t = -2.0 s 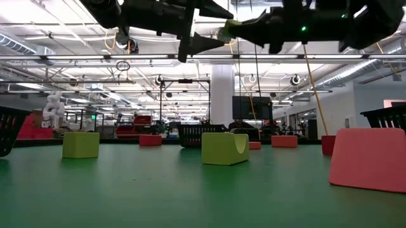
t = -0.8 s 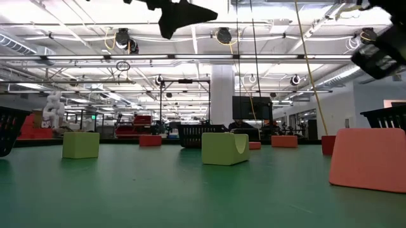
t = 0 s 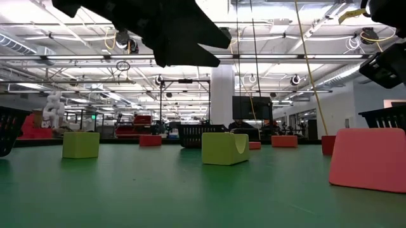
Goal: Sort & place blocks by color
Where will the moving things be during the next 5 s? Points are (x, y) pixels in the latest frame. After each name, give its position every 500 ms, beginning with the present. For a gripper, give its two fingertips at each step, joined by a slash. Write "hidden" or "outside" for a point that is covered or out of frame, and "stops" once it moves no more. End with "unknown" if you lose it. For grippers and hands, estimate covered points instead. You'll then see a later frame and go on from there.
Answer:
dark red block: (331, 145) (331, 145) (330, 145) (329, 145) (328, 145) (302, 122) (254, 102) (213, 88) hidden hidden hidden
robot's left gripper: (219, 62)/(228, 44) (216, 74)/(231, 61) (229, 69)/(240, 50) (226, 74)/(236, 57) (221, 82)/(231, 67) (220, 84)/(229, 69) (208, 27)/(215, 11) (194, 46)/(199, 36) (187, 59)/(193, 50) (194, 59)/(200, 48) (203, 39)/(208, 23)
robot's right gripper: outside/(402, 79) (336, 79)/(326, 91) (331, 115)/(324, 119) (333, 126)/(318, 125) (334, 145)/(320, 143) (305, 122)/(298, 121) (241, 75)/(240, 76) (209, 95)/(210, 95) (211, 115)/(213, 116) (225, 103)/(226, 104) (258, 129)/(254, 128)

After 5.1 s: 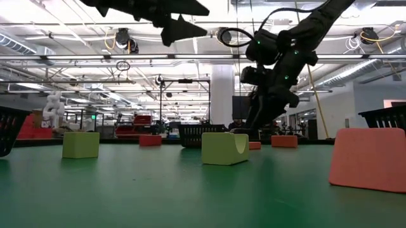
flat orange block: (252, 146) (252, 146) (253, 146) (238, 105) (230, 84) (216, 68) (193, 61) (170, 54) (121, 48) (70, 47) hidden
robot's left gripper: (206, 33)/(209, 15) (202, 45)/(204, 28) (196, 54)/(201, 39) (197, 54)/(201, 51) (214, 60)/(213, 72) (223, 67)/(223, 81) (225, 67)/(225, 71) (201, 62)/(201, 65) (133, 56)/(130, 54) (20, 62)/(9, 54) outside
robot's right gripper: (253, 127)/(249, 126) (252, 148)/(248, 146) (255, 148)/(252, 147) (238, 104)/(236, 108) (230, 74)/(227, 83) (221, 62)/(219, 72) (224, 59)/(221, 71) (230, 73)/(226, 93) (234, 78)/(230, 96) (249, 97)/(244, 114) (250, 99)/(246, 117)

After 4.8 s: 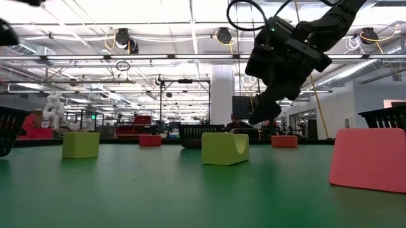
green cube block: (81, 145) (81, 145) (81, 145) (81, 145) (82, 145) (90, 144) (93, 144) (96, 138) (99, 131) (113, 118) (165, 79)
robot's left gripper: outside outside (23, 79)/(20, 70) (74, 102)/(75, 95) (82, 115)/(85, 110) (89, 142)/(95, 138) (95, 146)/(105, 140) (87, 171)/(97, 169) (70, 149)/(76, 146) (140, 126)/(146, 119) (217, 52)/(222, 46)
robot's right gripper: (255, 103)/(250, 119) (252, 97)/(248, 116) (247, 96)/(243, 114) (246, 98)/(242, 114) (246, 100)/(244, 117) (249, 103)/(246, 119) (249, 102)/(246, 119) (249, 103)/(246, 119) (249, 103)/(246, 119) (248, 102)/(244, 117) (233, 49)/(227, 67)

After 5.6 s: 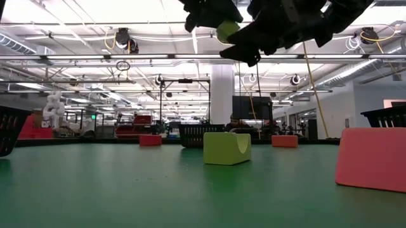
green cube block: (228, 32) (241, 114) (312, 146) (312, 146) (312, 146) (327, 124) (341, 103) (355, 81) hidden hidden hidden
robot's left gripper: (235, 29)/(241, 22) (238, 25)/(245, 14) (228, 39)/(234, 29) (209, 59)/(214, 53) (200, 84)/(206, 79) (201, 86)/(208, 80) (201, 85)/(207, 80) (202, 83)/(207, 77) (210, 73)/(216, 65) (211, 73)/(216, 64) (232, 52)/(236, 39)
robot's right gripper: (226, 41)/(222, 55) (221, 24)/(217, 39) (247, 82)/(245, 85) (300, 99)/(282, 114) (306, 118)/(294, 130) (310, 146)/(297, 148) (297, 132)/(292, 133) (349, 69)/(337, 79) (405, 68)/(384, 80) outside/(377, 88) (353, 81)/(333, 91)

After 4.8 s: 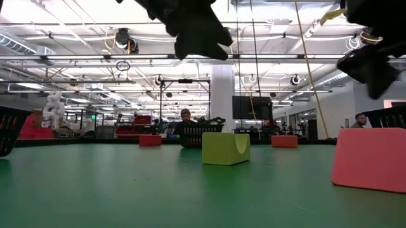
orange rectangular block: (284, 141) (284, 141) (284, 141) (283, 141) (282, 141) (281, 141) (278, 141) (264, 112) (246, 77) (236, 69) (234, 68)
robot's left gripper: (226, 59)/(229, 46) (233, 65)/(237, 54) (225, 74)/(226, 63) (224, 76)/(224, 66) (226, 73)/(226, 62) (226, 73)/(226, 62) (226, 75)/(227, 65) (229, 67)/(232, 60) (227, 68)/(234, 59) (224, 71)/(234, 60) (228, 65)/(232, 60)
robot's right gripper: (399, 70)/(364, 90) (301, 88)/(299, 91) (285, 116)/(289, 117) (282, 137)/(287, 136) (280, 127)/(285, 127) (285, 139)/(290, 138) (286, 144)/(287, 144) (266, 103)/(265, 104) (248, 72)/(245, 75) (236, 73)/(234, 76) (233, 63)/(230, 71)

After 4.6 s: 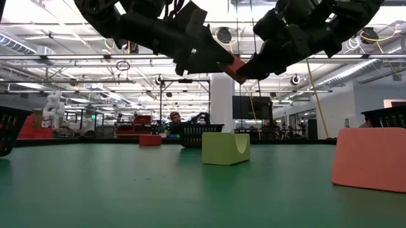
orange rectangular block: (235, 68) (233, 68) (137, 45) (2, 26) hidden hidden hidden hidden hidden hidden hidden
robot's left gripper: (224, 69)/(233, 60) (228, 63)/(232, 58) (159, 55)/(160, 46) outside outside outside (62, 70)/(61, 44) (171, 10)/outside outside (198, 11)/outside (199, 9)/outside
robot's right gripper: (236, 73)/(234, 76) (234, 68)/(232, 77) (238, 75)/(237, 87) (238, 75)/(237, 87) (238, 76)/(238, 88) (238, 76)/(237, 88) (245, 76)/(240, 88) (255, 65)/(248, 79) (243, 83)/(241, 92) (232, 126)/(234, 130) (229, 139)/(231, 140)

